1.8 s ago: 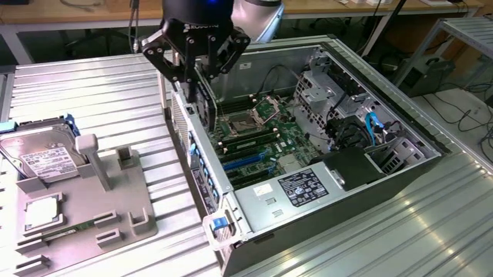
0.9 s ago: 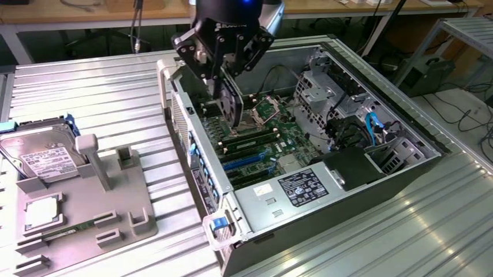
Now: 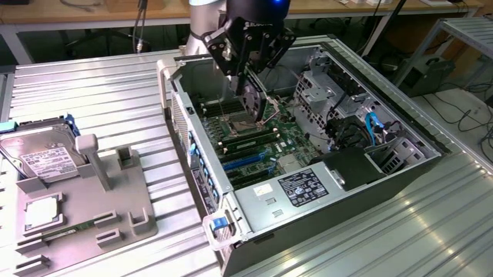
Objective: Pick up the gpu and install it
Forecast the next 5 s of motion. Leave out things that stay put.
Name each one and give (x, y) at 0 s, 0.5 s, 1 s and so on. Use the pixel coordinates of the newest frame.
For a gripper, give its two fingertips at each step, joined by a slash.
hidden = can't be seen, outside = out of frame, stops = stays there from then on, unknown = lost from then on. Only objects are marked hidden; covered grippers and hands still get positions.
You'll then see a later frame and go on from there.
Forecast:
graphics card with black fan: (243, 81) (251, 79) (259, 78) (269, 76) (281, 74) (291, 72) (296, 72) stops
gripper: (246, 89)/(236, 92) (255, 88)/(245, 90) (264, 87)/(254, 89) (273, 85)/(264, 87) (286, 83)/(277, 85) (296, 81)/(288, 82) stops

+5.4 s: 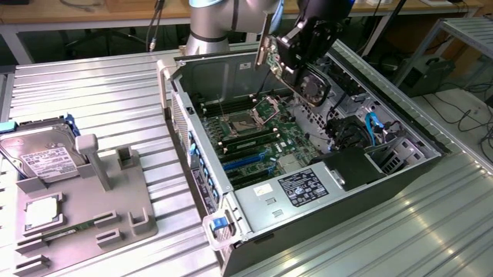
graphics card with black fan: (294, 70) (293, 70) (292, 70) (290, 70) (289, 71) (288, 71) (288, 72) (287, 72) (286, 73) stops

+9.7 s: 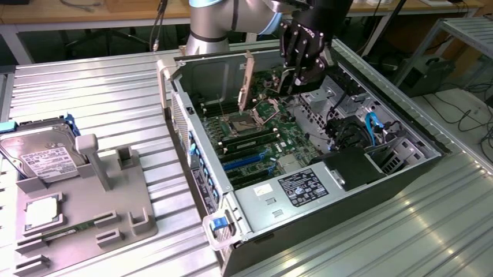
graphics card with black fan: (282, 84) (277, 89) (275, 92) (274, 95) (270, 99) (267, 104) (263, 108) (260, 112) (259, 116) (257, 120) (256, 124)
gripper: (288, 84)/(293, 91) (284, 89)/(289, 95) (281, 92)/(285, 98) (281, 95)/(285, 102) (274, 100)/(279, 106) (273, 104)/(277, 110) (269, 109)/(273, 115) (266, 113)/(270, 119) (262, 117)/(266, 124) (261, 120)/(265, 127) (260, 125)/(265, 132)

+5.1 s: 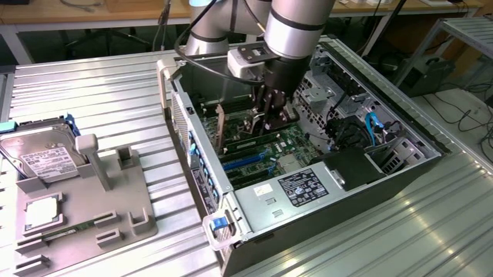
graphics card with black fan: (256, 125) (254, 128) (252, 130) (250, 132) (249, 135) (249, 137) (248, 139) (247, 141) (246, 143) (244, 144) (243, 146)
gripper: (260, 126)/(264, 133) (258, 129)/(262, 136) (257, 132)/(261, 138) (256, 134)/(260, 140) (255, 136)/(259, 143) (255, 139)/(259, 146) (255, 141)/(259, 148) (254, 144)/(258, 150) (252, 146)/(256, 153) stops

